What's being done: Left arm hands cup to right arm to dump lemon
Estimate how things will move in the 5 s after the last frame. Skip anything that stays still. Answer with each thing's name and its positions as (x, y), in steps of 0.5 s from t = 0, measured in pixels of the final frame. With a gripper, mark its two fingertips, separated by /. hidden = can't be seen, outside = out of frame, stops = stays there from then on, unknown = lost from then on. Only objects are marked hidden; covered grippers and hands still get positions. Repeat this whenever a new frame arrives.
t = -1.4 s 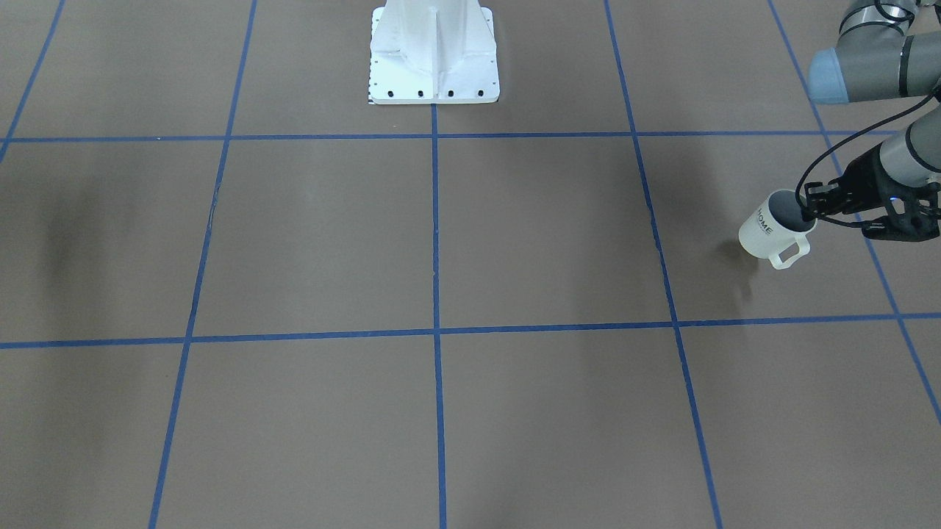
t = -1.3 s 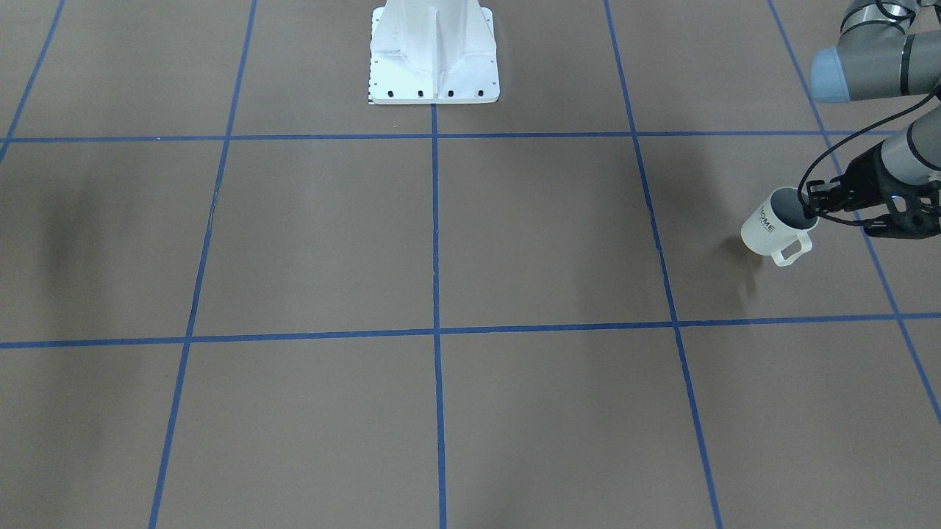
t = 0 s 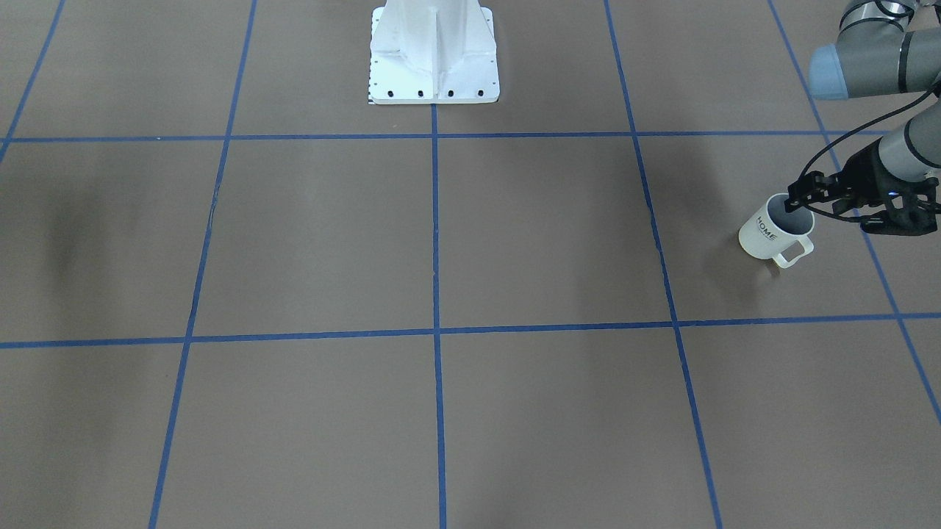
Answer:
robot's left gripper: (829, 211)/(788, 208) (869, 209)/(817, 203) outside/(918, 217) outside outside outside outside outside outside outside/(940, 178) outside

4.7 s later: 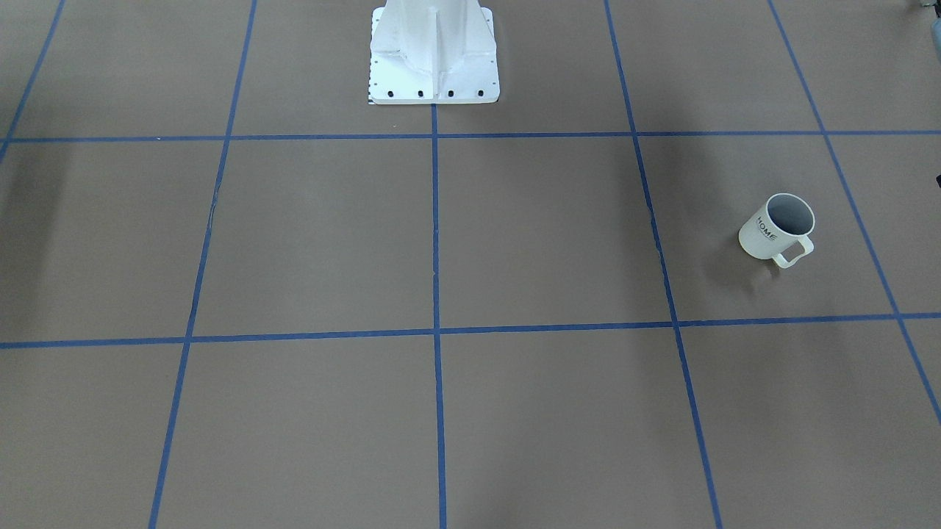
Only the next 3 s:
robot's left gripper: outside/(940, 184) outside outside/(939, 190) outside/(933, 195) outside/(933, 194) outside outside

